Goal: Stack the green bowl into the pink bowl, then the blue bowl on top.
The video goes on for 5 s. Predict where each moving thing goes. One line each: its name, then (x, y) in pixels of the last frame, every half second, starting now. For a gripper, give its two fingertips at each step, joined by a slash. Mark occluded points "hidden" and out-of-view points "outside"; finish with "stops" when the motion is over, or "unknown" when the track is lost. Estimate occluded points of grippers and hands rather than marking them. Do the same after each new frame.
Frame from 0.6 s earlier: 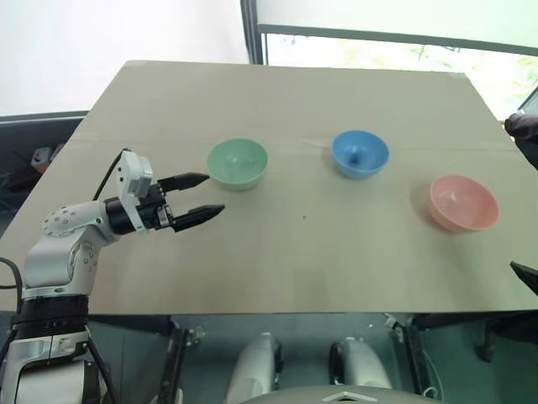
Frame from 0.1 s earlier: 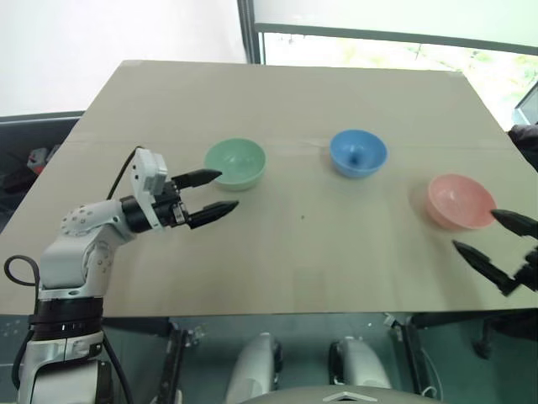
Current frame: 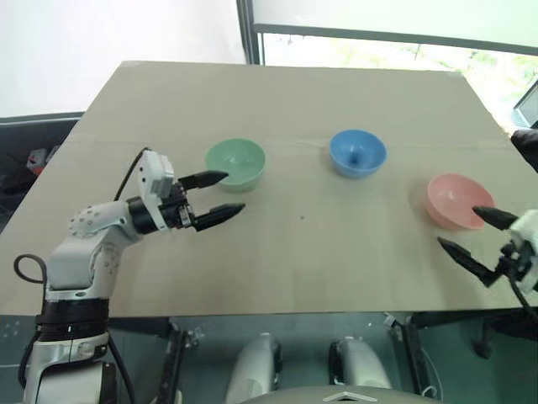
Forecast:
pink bowl: (461, 203) (417, 205) (372, 206) (350, 208) (346, 205) (346, 205) (346, 204) (351, 203) (351, 203) (349, 204) (340, 204)
green bowl: (237, 163) (237, 163) (237, 163) (237, 163) (237, 163) (241, 158) (286, 153) (360, 197) (358, 197) (355, 197) (343, 198)
blue bowl: (360, 154) (360, 154) (360, 154) (360, 154) (360, 154) (360, 154) (360, 154) (360, 154) (361, 152) (364, 149) (375, 139)
left gripper: (229, 174)/(245, 205) (242, 177)/(256, 212) (255, 181)/(266, 220) (256, 180)/(270, 218) (246, 172)/(267, 202) (245, 173)/(256, 190) (294, 170)/(301, 179) (356, 175)/(358, 206) (302, 174)/(312, 202) (259, 173)/(274, 199) (255, 172)/(272, 198)
right gripper: (472, 208)/(437, 237) (414, 216)/(391, 236) (357, 223)/(345, 234) (330, 211)/(323, 222) (331, 174)/(318, 197) (334, 178)/(321, 204) (365, 176)/(348, 199) (406, 194)/(381, 215) (404, 163)/(382, 192) (399, 142)/(382, 173) (381, 156)/(373, 169)

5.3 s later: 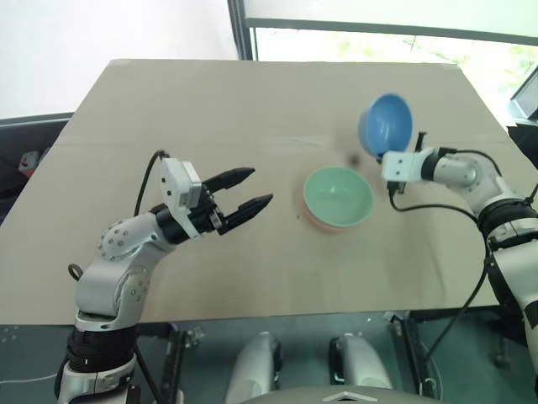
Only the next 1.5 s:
pink bowl: (337, 204) (343, 199) (341, 194) (347, 196)
green bowl: (339, 198) (347, 194) (343, 187) (351, 190)
blue bowl: (385, 126) (352, 171) (350, 183) (356, 188)
right gripper: (379, 156)/(377, 161) (351, 195)/(351, 207) (366, 153)/(350, 189) (388, 196)/(367, 226)

